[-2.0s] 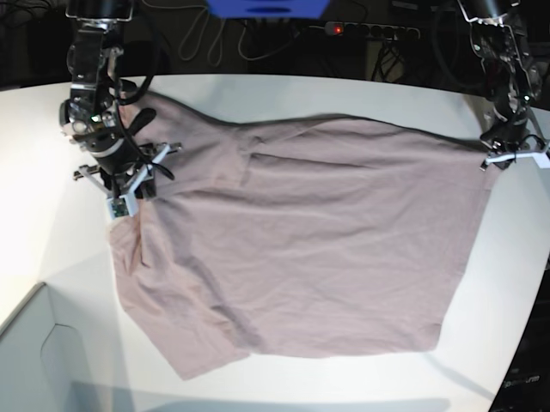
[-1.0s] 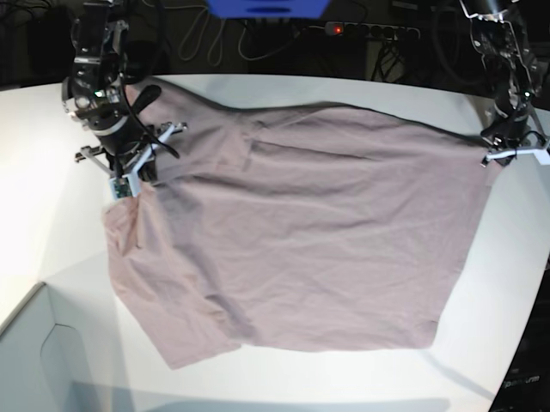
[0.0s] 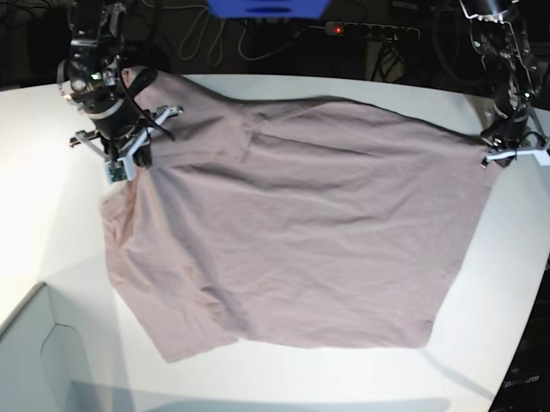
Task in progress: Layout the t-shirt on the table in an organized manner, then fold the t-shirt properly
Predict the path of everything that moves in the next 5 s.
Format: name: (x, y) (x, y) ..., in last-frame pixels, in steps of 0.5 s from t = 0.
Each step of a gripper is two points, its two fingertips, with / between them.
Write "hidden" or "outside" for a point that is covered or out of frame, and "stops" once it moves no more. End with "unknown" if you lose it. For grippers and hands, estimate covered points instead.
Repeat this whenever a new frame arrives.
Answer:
mauve t-shirt: (283, 219) (283, 219) (286, 215) (304, 202) (313, 199) (287, 223) (266, 263) (254, 353) (220, 382) (279, 346) (297, 254)
robot's left gripper: (503, 162)/(502, 162) (503, 162)/(502, 162) (513, 154)/(512, 155) (534, 152)/(533, 153) outside (530, 177)/(530, 178) (488, 351)/(487, 351) outside outside (471, 329)/(470, 330) (489, 170)/(489, 171)
robot's right gripper: (148, 163)/(147, 163) (151, 162)/(142, 164) (139, 149)/(138, 149) (202, 74)/(201, 75) (215, 68)/(213, 68) (156, 139)/(155, 139) (60, 335)/(59, 335) outside outside (88, 311)/(87, 311) (130, 177)/(129, 177)

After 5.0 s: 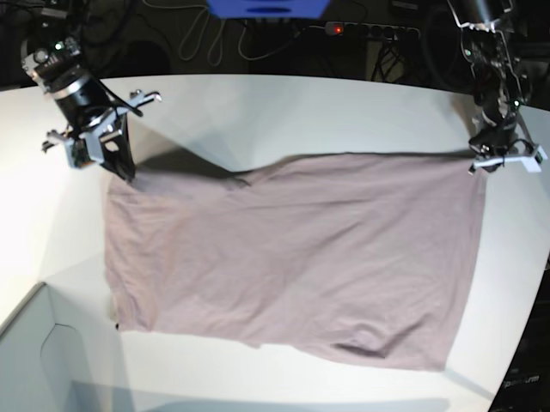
mauve t-shirt: (297, 254) (299, 232) (302, 206) (303, 205) (304, 204) (304, 204) (304, 204) (302, 206) (305, 207) (318, 201) (329, 197)
robot's left gripper: (489, 170)/(489, 171) (493, 151)/(492, 152) (516, 142)/(516, 143) (506, 116)/(496, 131) (548, 201)/(537, 225) (495, 225)/(481, 247) (489, 198)/(475, 220) (486, 193)/(472, 214) stops
robot's right gripper: (130, 177)/(129, 177) (116, 110)/(115, 110) (129, 77)/(128, 77) (132, 80)/(121, 82) (97, 140)/(70, 141) (111, 255)/(85, 258) (133, 250)/(110, 250) (122, 261)/(120, 261) (186, 190)/(184, 191) (225, 111)/(203, 134) (214, 204)/(182, 227)

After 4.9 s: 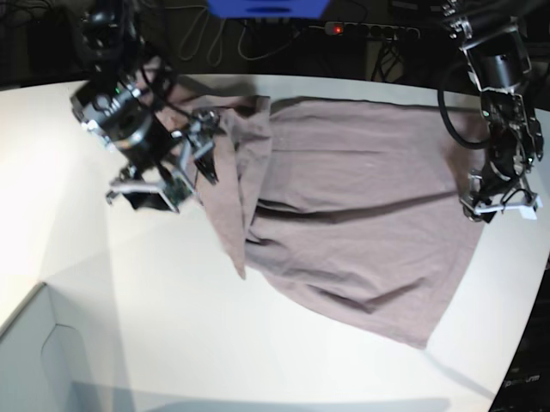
robot's right gripper: (211, 181)/(179, 206) (243, 242)/(215, 265) (273, 266)/(247, 286) (251, 284)/(227, 297) (247, 273)/(229, 283) (229, 279)/(228, 279) (181, 339)/(180, 340) (234, 293)/(212, 306) (231, 281)/(206, 291) (239, 268)/(214, 279) (227, 257)/(226, 258)

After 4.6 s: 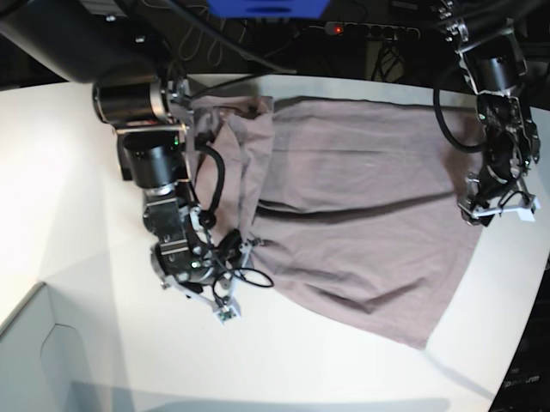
mauve t-shirt: (329, 197) (324, 201) (319, 206) (312, 214) (310, 215) (309, 215) (309, 215) (309, 215) (305, 215) (290, 216) (281, 216)
robot's left gripper: (481, 193)/(468, 215) (481, 193)/(468, 215) (481, 193)/(468, 214) (481, 191)/(468, 212) (481, 190)/(467, 212) (481, 192)/(467, 213) (481, 192)/(467, 213) (480, 191)/(467, 213) (480, 190)/(467, 212) (483, 203)/(467, 224) (484, 230)/(469, 252)
robot's right gripper: (239, 267)/(214, 278) (218, 262)/(217, 262) (153, 331)/(152, 331) (134, 401)/(133, 401) (129, 391)/(119, 391) (177, 351)/(148, 356) (247, 232)/(220, 250) (248, 220)/(223, 237) (194, 250)/(192, 251) (90, 280)/(88, 280) (78, 277)/(51, 275)

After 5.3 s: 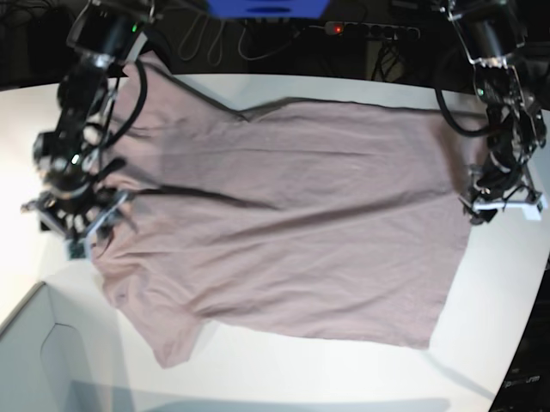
robot's left gripper: (490, 200)/(473, 220) (497, 142)/(476, 162) (514, 117)/(498, 141) (505, 121)/(488, 142) (491, 130)/(490, 131) stops
robot's right gripper: (100, 239)/(70, 241) (147, 147)/(115, 152) (148, 121)/(118, 126) (147, 116)/(116, 121) (143, 104)/(112, 109) (146, 111)/(117, 114) (92, 144)/(69, 145) (161, 273)/(142, 278) (149, 277)/(130, 276) (140, 282)/(120, 285) (160, 271)/(150, 272)

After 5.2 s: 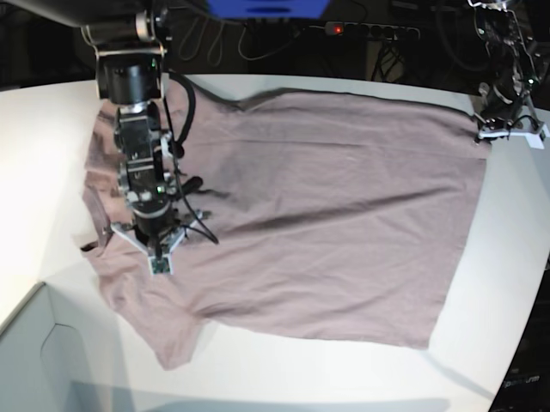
mauve t-shirt: (280, 212) (281, 224) (279, 230) (279, 231) (278, 232) (274, 228) (269, 222) (264, 217) (258, 240) (258, 245) (258, 247)
robot's left gripper: (488, 131)/(487, 132) (488, 131)/(487, 132) (480, 139)/(479, 140) (477, 146)/(476, 147) (478, 148)/(477, 149) (476, 147)/(475, 148) (478, 159)/(478, 160) (478, 161)/(477, 162) (483, 181)/(482, 182) (486, 211)/(485, 212) (481, 229)/(481, 230)
robot's right gripper: (164, 255)/(162, 255) (183, 261)/(182, 261) (168, 316)/(167, 316) (163, 198)/(137, 206) (131, 132)/(106, 133) (132, 129)/(128, 129) (113, 107)/(112, 107) (102, 133)/(101, 133) (97, 179)/(95, 179) (100, 226)/(98, 226) (99, 240)/(98, 240)

